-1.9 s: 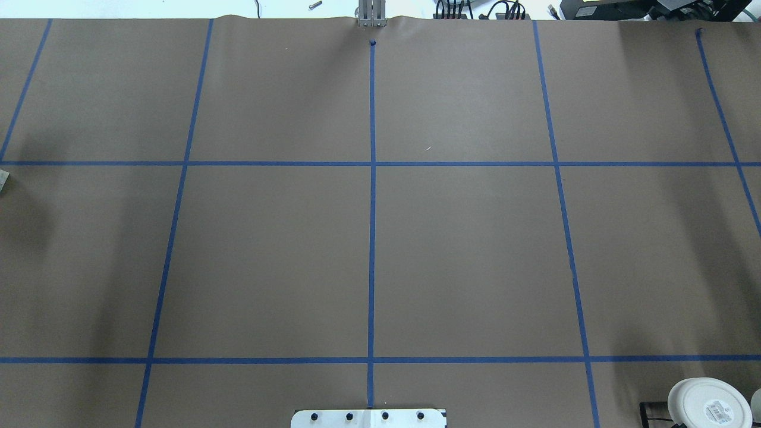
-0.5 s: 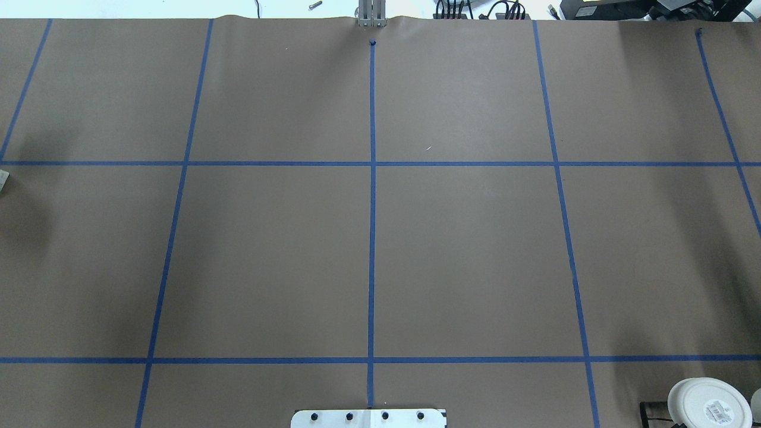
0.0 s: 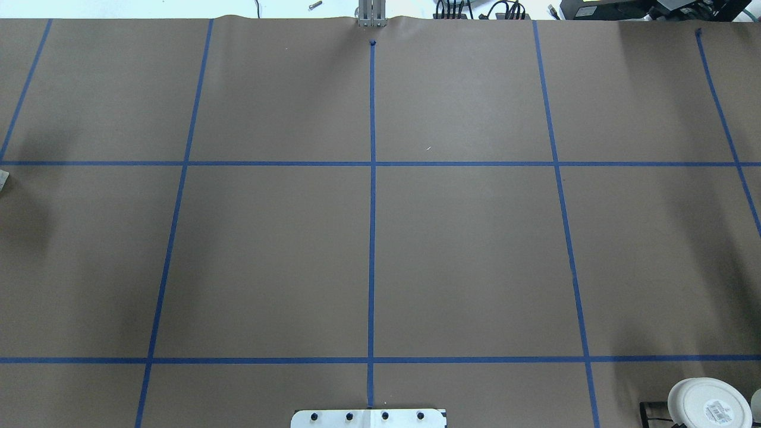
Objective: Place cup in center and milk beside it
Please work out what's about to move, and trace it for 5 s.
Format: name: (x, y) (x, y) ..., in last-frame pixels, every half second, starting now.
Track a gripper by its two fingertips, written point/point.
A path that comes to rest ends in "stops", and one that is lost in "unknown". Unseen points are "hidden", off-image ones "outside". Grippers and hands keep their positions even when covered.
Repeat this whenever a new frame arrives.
white mug: hidden hidden hidden (731, 192) (634, 149) (526, 135) (458, 165) hidden hidden (364, 231) (364, 231)
robot's right gripper: outside outside outside outside (681, 118)/(682, 118) (515, 116)/(517, 116) (407, 166)/(409, 167) (361, 205)/(363, 206) (345, 216)/(349, 217) (337, 205)/(359, 210) (362, 119)/(411, 128)

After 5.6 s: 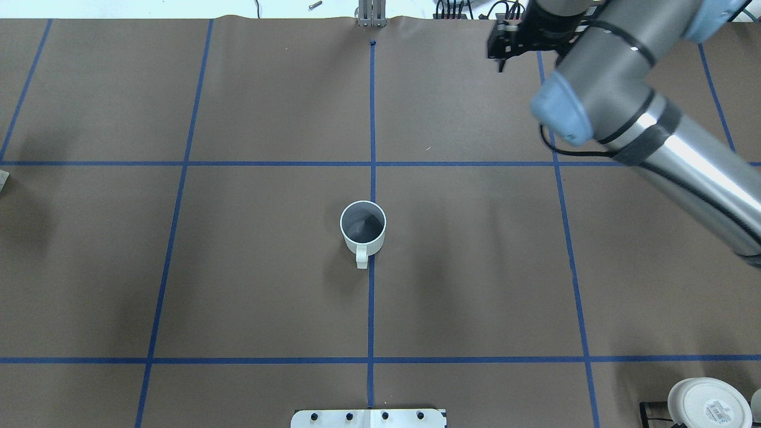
blue and white milk carton: (2, 180) (2, 180) (2, 180) (2, 180) (2, 180) (2, 180) (2, 180) (2, 180) (9, 163) (15, 145) (52, 132)
robot's left gripper: outside outside outside outside outside outside outside outside outside outside (61, 116)/(82, 117)
robot's right gripper: (544, 66)/(597, 63) (718, 90)/outside outside outside stops

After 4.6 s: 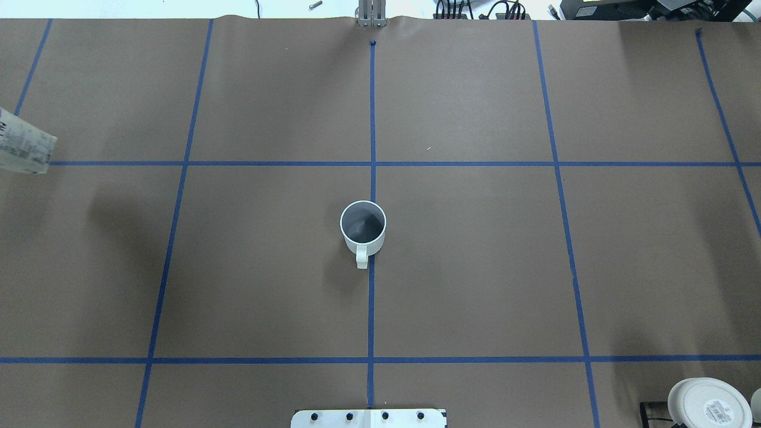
blue and white milk carton: (17, 141) (85, 140) (243, 181) (291, 217) (316, 228) stops
robot's left gripper: outside (93, 120)/(115, 120) (223, 159)/(247, 158) (287, 206)/(311, 205) (300, 212)/(324, 211) (297, 211)/(327, 210) (271, 199)/(325, 201) (173, 144)/(229, 158) outside/(44, 132) outside outside

